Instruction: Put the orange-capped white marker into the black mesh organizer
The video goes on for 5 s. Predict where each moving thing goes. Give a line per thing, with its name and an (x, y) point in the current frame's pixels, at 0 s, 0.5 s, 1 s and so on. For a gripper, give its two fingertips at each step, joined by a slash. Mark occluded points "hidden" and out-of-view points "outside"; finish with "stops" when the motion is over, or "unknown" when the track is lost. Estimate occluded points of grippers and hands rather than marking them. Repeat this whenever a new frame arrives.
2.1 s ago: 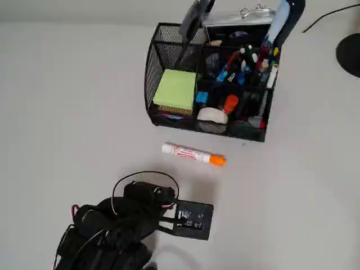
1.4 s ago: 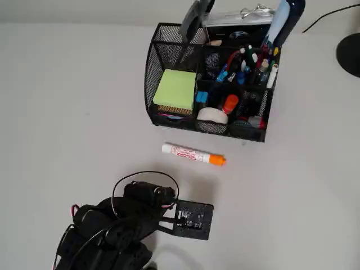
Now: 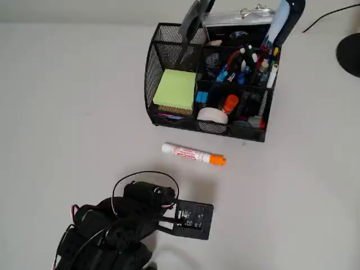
orange-capped white marker: (193, 154) (193, 154) (193, 154) (193, 154) (193, 156) (188, 142) (175, 102) (216, 35) (217, 45) (218, 55) (219, 66)
gripper: (171, 202)/(171, 202) (175, 184)/(176, 171) (186, 164)/(191, 144) (192, 164)/(198, 146) (199, 163)/(202, 155) (193, 164)/(194, 157) (184, 106)/(180, 98) (230, 28)/(222, 21) (241, 32)/(234, 27) (237, 49)/(225, 41) (241, 58)/(208, 40)

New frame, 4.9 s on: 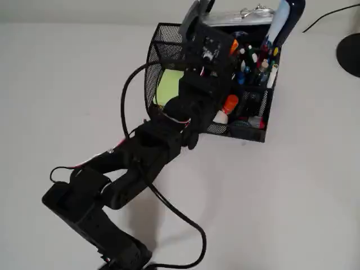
gripper: (240, 56)/(208, 38) (242, 56)/(215, 33) (201, 114)/(201, 113) (170, 163)/(170, 163) (167, 193)/(167, 193) (170, 197)/(171, 196) stops

